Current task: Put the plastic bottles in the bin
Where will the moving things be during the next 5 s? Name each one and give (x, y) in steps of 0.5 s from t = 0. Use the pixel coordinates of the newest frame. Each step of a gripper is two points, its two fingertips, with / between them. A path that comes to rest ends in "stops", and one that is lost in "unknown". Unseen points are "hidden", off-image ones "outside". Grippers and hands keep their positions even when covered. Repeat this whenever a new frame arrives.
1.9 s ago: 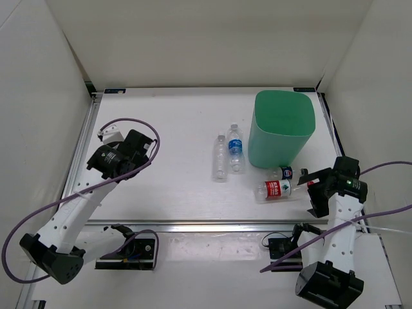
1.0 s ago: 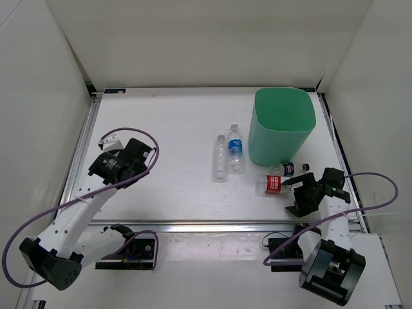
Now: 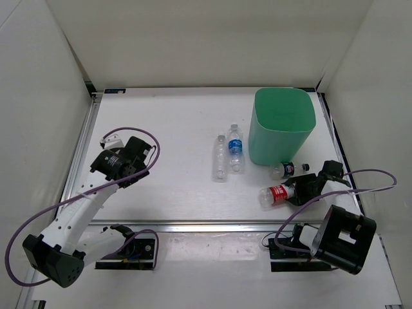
red-label bottle with red cap: (285, 192) (291, 183) (316, 131) (315, 104) (273, 118) (264, 125) (262, 128) stops
small dark-label bottle with black cap: (288, 169) (288, 169) (288, 169) (288, 169) (288, 169) (288, 169) (288, 169) (284, 175) (277, 180) (274, 182) (274, 174)
robot's left gripper: (114, 186)/(137, 174) (116, 187)/(138, 174) (114, 187)/(137, 175) (113, 187)/(135, 174) (114, 182)/(136, 169) (118, 179)/(141, 169) (129, 175)/(151, 167) (129, 176)/(152, 169) (128, 177)/(151, 171) (129, 180)/(152, 173) (128, 181)/(151, 174)
robot's right gripper: (283, 184)/(286, 198) (288, 175)/(292, 190) (309, 122)/(316, 136) (308, 95)/(315, 109) (311, 86)/(323, 109) (307, 158)/(311, 181) (304, 157)/(305, 179) (298, 155)/(300, 170) (290, 167)/(295, 184) (284, 169)/(292, 187) (268, 176)/(274, 188)

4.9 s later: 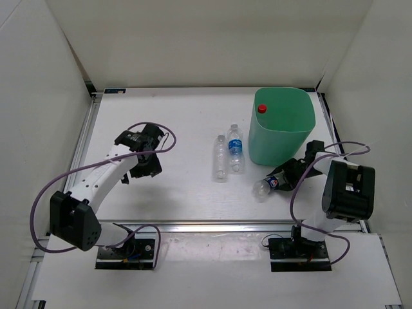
small dark-label bottle with black cap: (270, 184) (289, 136) (291, 114) hidden hidden hidden hidden hidden hidden hidden hidden
clear unlabelled bottle: (221, 158) (221, 158) (221, 158) (221, 158) (221, 158) (214, 144) (244, 75) (281, 89) (292, 113) stops
robot's left gripper: (128, 182)/(151, 175) (139, 174)/(161, 166) (176, 161)/(198, 157) (201, 157)/(222, 155) (212, 161)/(231, 158) (209, 156)/(221, 154) (238, 67)/(249, 63) (275, 109)/(293, 107) (200, 93)/(218, 86) (218, 150)/(234, 144) (225, 150)/(240, 143)
robot's right gripper: (268, 177)/(274, 188) (279, 159)/(287, 171) (292, 86)/(309, 102) (298, 96)/(319, 110) (298, 110)/(320, 123) (297, 116)/(320, 129) (294, 128)/(316, 141) (304, 125)/(328, 137) (301, 130)/(325, 142) (298, 130)/(321, 142) (296, 135)/(319, 147)

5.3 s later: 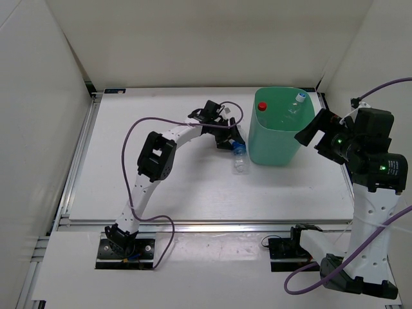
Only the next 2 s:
blue-label bottle: (239, 150) (221, 139) (245, 84) (273, 110) (283, 138)
robot's left gripper: (234, 149)/(244, 143) (217, 143)/(227, 137) (244, 69)/(256, 67) (256, 93)/(273, 91) (211, 95)/(234, 93)
robot's right gripper: (297, 135)/(320, 147) (295, 139)/(318, 152) (293, 139)/(314, 152) (301, 128)/(323, 141) (294, 139)/(315, 154)

